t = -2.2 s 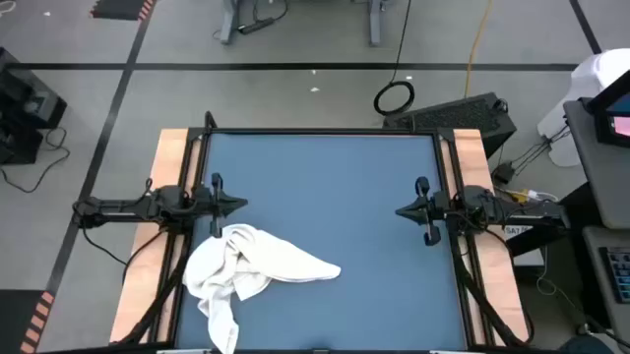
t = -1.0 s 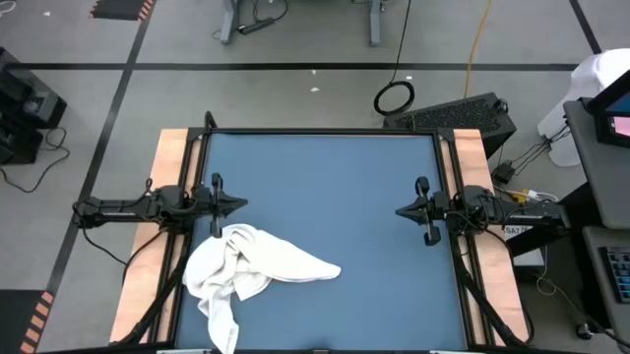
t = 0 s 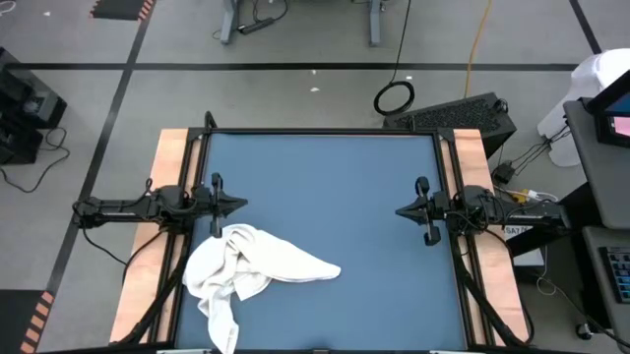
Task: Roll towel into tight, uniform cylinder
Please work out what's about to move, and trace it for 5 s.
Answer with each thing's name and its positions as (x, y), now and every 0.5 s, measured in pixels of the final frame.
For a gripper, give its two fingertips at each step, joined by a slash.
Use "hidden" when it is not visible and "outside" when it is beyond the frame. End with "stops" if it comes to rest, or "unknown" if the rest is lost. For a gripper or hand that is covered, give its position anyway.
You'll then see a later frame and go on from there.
robot's left gripper: (248, 203)/(248, 203) (248, 203)/(248, 203) (248, 203)/(248, 203) (248, 203)/(248, 203) (248, 203)/(248, 203) (248, 203)/(248, 203) (236, 193)/(236, 194) (218, 180)/(218, 180) (235, 187)/(235, 187) (262, 199)/(262, 199) (275, 223)/(275, 223)
robot's right gripper: (396, 212)/(396, 212) (396, 212)/(396, 212) (396, 212)/(396, 212) (396, 212)/(396, 212) (396, 212)/(396, 212) (396, 212)/(396, 212) (396, 212)/(396, 212) (396, 212)/(396, 212) (395, 200)/(395, 200) (424, 189)/(424, 189) (390, 202)/(390, 202)

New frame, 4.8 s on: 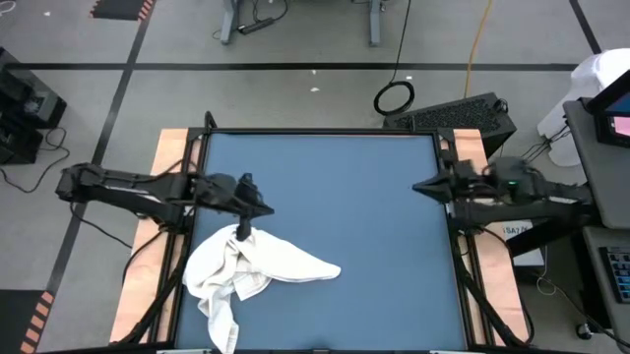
robot's left gripper: (275, 212)/(275, 212) (280, 247)/(280, 248) (281, 265)/(281, 265) (296, 262)/(297, 267) (302, 270)/(303, 277) (301, 281)/(300, 289) (315, 270)/(315, 279) (324, 254)/(325, 265) (331, 255)/(331, 268) (332, 256)/(332, 257) (324, 238)/(324, 239)
robot's right gripper: (407, 190)/(407, 190) (372, 225)/(372, 225) (350, 272)/(349, 268) (338, 277)/(336, 266) (337, 270)/(337, 269) (345, 256)/(345, 255) (341, 239)/(341, 238) (336, 252)/(336, 251) (338, 260)/(338, 259) (342, 266)/(342, 264) (344, 258)/(346, 246)

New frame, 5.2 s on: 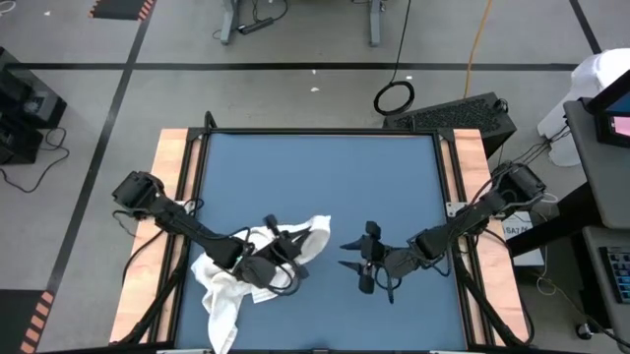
white towel: (253, 270) (252, 271) (253, 272) (257, 272) (257, 273) (257, 273) (256, 275) (256, 276) (256, 275) (256, 276) (265, 276)
robot's left gripper: (313, 229)/(313, 229) (313, 230)/(313, 230) (313, 230)/(313, 231) (311, 263)/(312, 267) (314, 266)/(315, 277) (330, 254)/(330, 268) (310, 273)/(310, 276) (295, 268)/(295, 269) (294, 252)/(294, 253) (295, 251)/(295, 252) (292, 265)/(292, 266)
robot's right gripper: (336, 262)/(338, 249) (319, 258)/(321, 244) (315, 248)/(315, 246) (337, 236)/(337, 236) (336, 240)/(336, 240) (337, 248)/(337, 248) (338, 250)/(338, 250) (337, 254)/(337, 254) (331, 266)/(333, 256) (320, 257)/(323, 248) (342, 231)/(343, 231)

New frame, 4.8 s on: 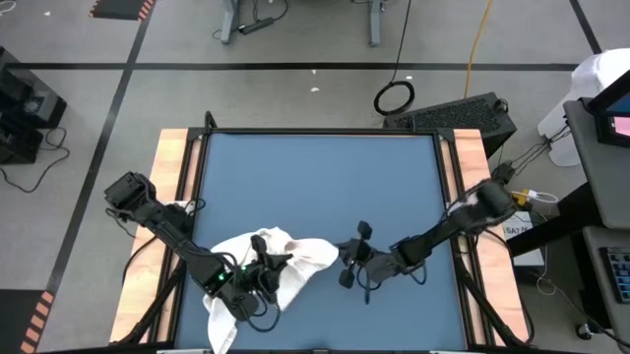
white towel: (257, 276) (277, 275) stops
robot's left gripper: (293, 258)/(293, 258) (296, 263)/(296, 263) (318, 269)/(318, 269) (326, 264)/(326, 265) (325, 261)/(325, 263) (325, 259)/(325, 261) (324, 259)/(324, 260) (293, 257)/(295, 267) (251, 250)/(256, 259) (270, 239)/(271, 240) (288, 233)/(288, 234)
robot's right gripper: (330, 242)/(330, 241) (349, 232)/(350, 230) (369, 245)/(371, 237) (374, 283)/(374, 272) (354, 292)/(354, 282) (333, 289)/(336, 275) (337, 285)/(338, 284) (352, 289)/(352, 289) (362, 291)/(362, 290) (361, 292)/(361, 292) (368, 283)/(368, 283)

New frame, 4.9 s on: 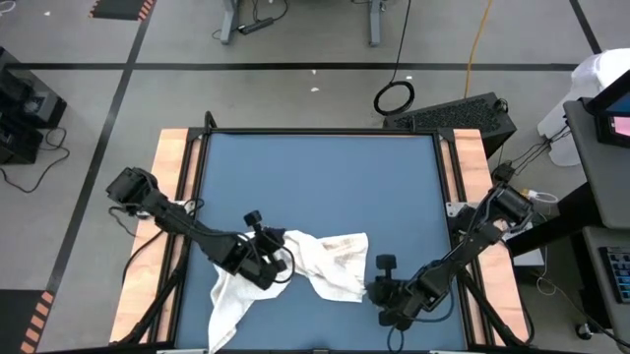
robot's left gripper: (286, 229)/(286, 230) (316, 270)/(316, 275) (350, 277)/(349, 294) (355, 287)/(354, 291) (347, 260)/(347, 261) (335, 237)/(335, 237) (334, 196)/(334, 197) (346, 235)/(346, 236) (346, 229)/(346, 229) (346, 233)/(346, 234) (348, 240)/(348, 240)
robot's right gripper: (366, 287)/(366, 287) (359, 285)/(359, 284) (357, 292)/(357, 291) (357, 293)/(357, 292) (366, 285)/(367, 280) (360, 284)/(360, 283) (360, 287)/(360, 287) (368, 288)/(368, 286) (372, 243)/(375, 236) (361, 238)/(364, 229) (359, 223)/(360, 222)

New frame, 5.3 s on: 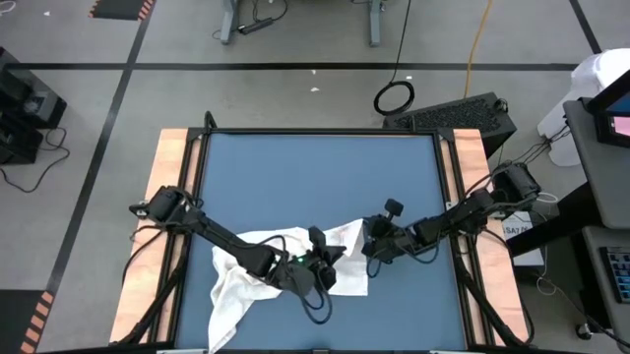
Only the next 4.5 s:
robot's left gripper: (347, 248)/(347, 248) (345, 249)/(345, 249) (346, 225)/(346, 225) (353, 238)/(353, 239) (335, 225)/(335, 225) (339, 191)/(339, 191) (346, 224)/(345, 224) (346, 235)/(345, 235) (349, 224)/(348, 224) (355, 248)/(355, 249)
robot's right gripper: (361, 220)/(362, 219) (366, 235)/(368, 231) (351, 257)/(351, 252) (346, 224)/(346, 224) (346, 241)/(346, 241) (353, 263)/(353, 263) (354, 265)/(354, 265) (353, 266)/(353, 266) (359, 269)/(359, 269) (358, 269)/(358, 269)

